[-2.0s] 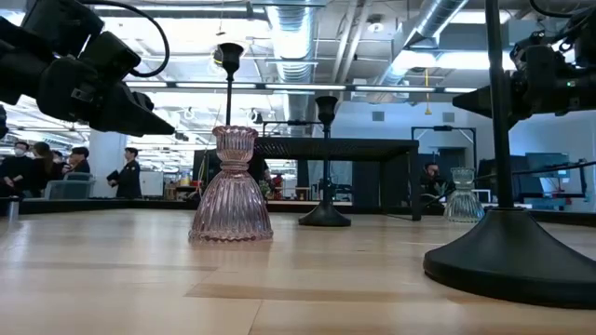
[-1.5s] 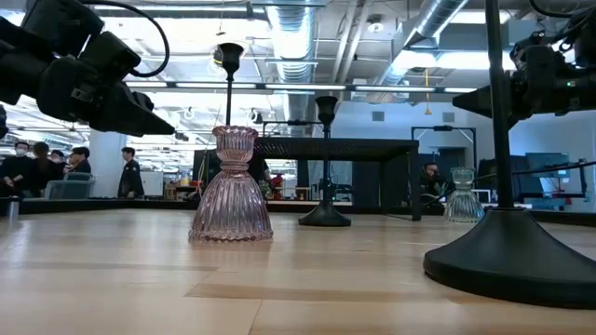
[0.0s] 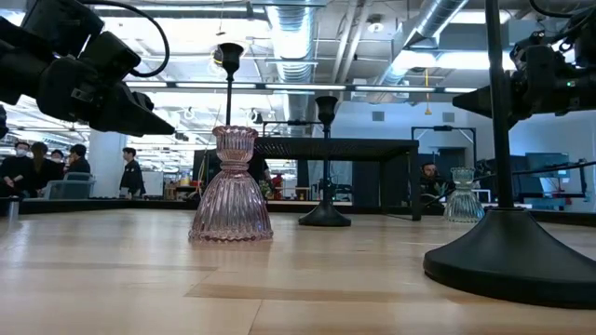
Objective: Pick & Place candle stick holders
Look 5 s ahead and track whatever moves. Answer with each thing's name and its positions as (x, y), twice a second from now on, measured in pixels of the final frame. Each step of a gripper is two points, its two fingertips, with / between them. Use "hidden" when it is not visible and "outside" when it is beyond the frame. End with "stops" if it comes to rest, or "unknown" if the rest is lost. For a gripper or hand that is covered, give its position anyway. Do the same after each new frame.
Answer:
medium black candlestick holder: (229, 135) (229, 135) (229, 135) (229, 135) (229, 135) (229, 135) (229, 135) (229, 135) (229, 135) (227, 134) (238, 83)
robot's left gripper: (172, 131)/(171, 130) (175, 124)/(174, 124) (176, 121)/(176, 121) (181, 108)/(180, 108) (188, 114)/(185, 111) (214, 118)/(209, 111) (238, 123)/(235, 117) (238, 119)/(237, 116) (238, 116)/(237, 116) (237, 115)/(237, 115) (245, 65)/(245, 64)

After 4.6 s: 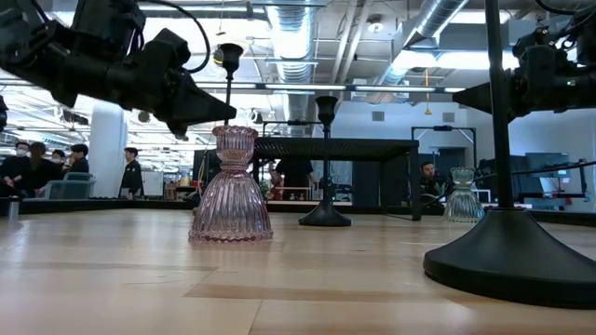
medium black candlestick holder: (226, 134) (241, 71) (278, 50) (278, 76) (277, 102) stops
robot's left gripper: (235, 113)/(235, 113) (251, 50)/(251, 50) (283, 39)/(283, 39) (280, 74)/(280, 73) (280, 90)/(281, 90) (280, 92)/(280, 91) (279, 95)/(281, 94) (276, 98)/(282, 94) (261, 87)/(271, 81) (252, 64)/(252, 61) (243, 91)/(243, 91)

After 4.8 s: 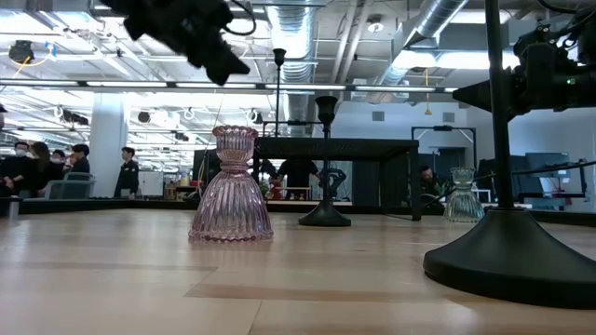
short black candlestick holder: (326, 162) (326, 162) (326, 162) (326, 162) (326, 162) (326, 162) (326, 162) (325, 161) (320, 146) (307, 91) (313, 65)
robot's left gripper: (246, 73)/(246, 73) (238, 110)/(238, 110) (249, 143)/(249, 143) (270, 160)/(270, 160) (301, 160)/(302, 158) (315, 167)/(318, 164) (331, 169)/(335, 167) (333, 167)/(334, 167) (324, 148)/(324, 148) (299, 90)/(300, 89) (319, 70)/(319, 69)
robot's right gripper: (452, 97)/(452, 97) (452, 96)/(452, 96) (452, 96)/(452, 96) (452, 96)/(452, 96) (452, 96)/(452, 96) (452, 95)/(452, 95) (452, 95)/(452, 95) (452, 95)/(452, 95) (452, 94)/(452, 94) (454, 71)/(454, 71) (443, 55)/(443, 55)

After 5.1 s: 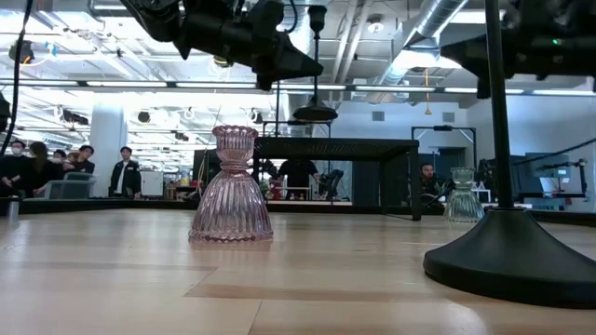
short black candlestick holder: (316, 64) (316, 63) (316, 62) (316, 62) (316, 62) (318, 70) (326, 73) (321, 87) (319, 97) (321, 102) (323, 106)
robot's left gripper: (320, 69)/(320, 69) (320, 69)/(320, 68) (320, 69)/(320, 68) (320, 68)/(320, 68) (320, 69)/(320, 68) (318, 67)/(320, 63) (291, 53)/(293, 47) (273, 50)/(273, 50) (264, 53)/(264, 53) stops
robot's right gripper: (438, 53)/(438, 53) (385, 41)/(385, 46) (336, 42)/(337, 51) (313, 44)/(313, 52) (311, 44)/(311, 44) (314, 52)/(314, 52) (321, 56)/(321, 56) (316, 65)/(316, 65) (314, 86)/(314, 86) (318, 92)/(318, 92) (320, 96)/(320, 96)

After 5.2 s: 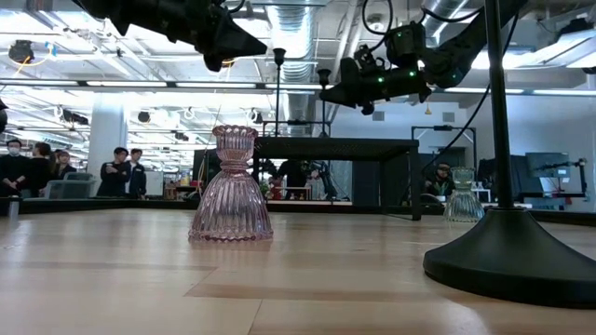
robot's left gripper: (264, 51)/(264, 51) (265, 50)/(265, 50) (265, 50)/(265, 50) (265, 50)/(265, 50) (265, 51)/(265, 51) (264, 51)/(264, 51) (264, 51)/(264, 51) (265, 46)/(265, 46) (269, 34)/(268, 34) (275, 37)/(275, 37) outside
robot's right gripper: (320, 96)/(320, 96) (318, 96)/(318, 96) (307, 103)/(307, 103) (309, 101)/(309, 101) (308, 102)/(311, 106) (324, 81)/(331, 89) (371, 59)/(371, 62) (407, 46)/(407, 46) (438, 29)/(438, 29) (479, 9)/(479, 9) (477, 16)/(477, 16)

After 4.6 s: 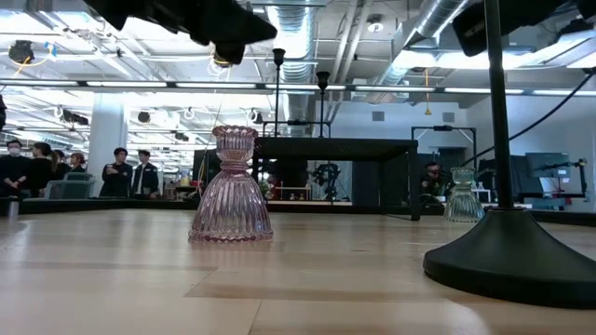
tall black candlestick holder: (504, 156) (504, 156) (504, 156) (504, 156) (504, 156) (504, 156) (504, 156) (517, 152) (522, 125) (434, 63) (387, 53)
robot's left gripper: (274, 30)/(274, 29) outside outside outside outside outside outside outside outside outside (276, 25)/(276, 24)
robot's right gripper: (485, 8)/(485, 8) (477, 22)/(477, 22) (536, 8)/(536, 8) outside/(482, 36) outside outside outside outside outside outside (375, 2)/(375, 2)

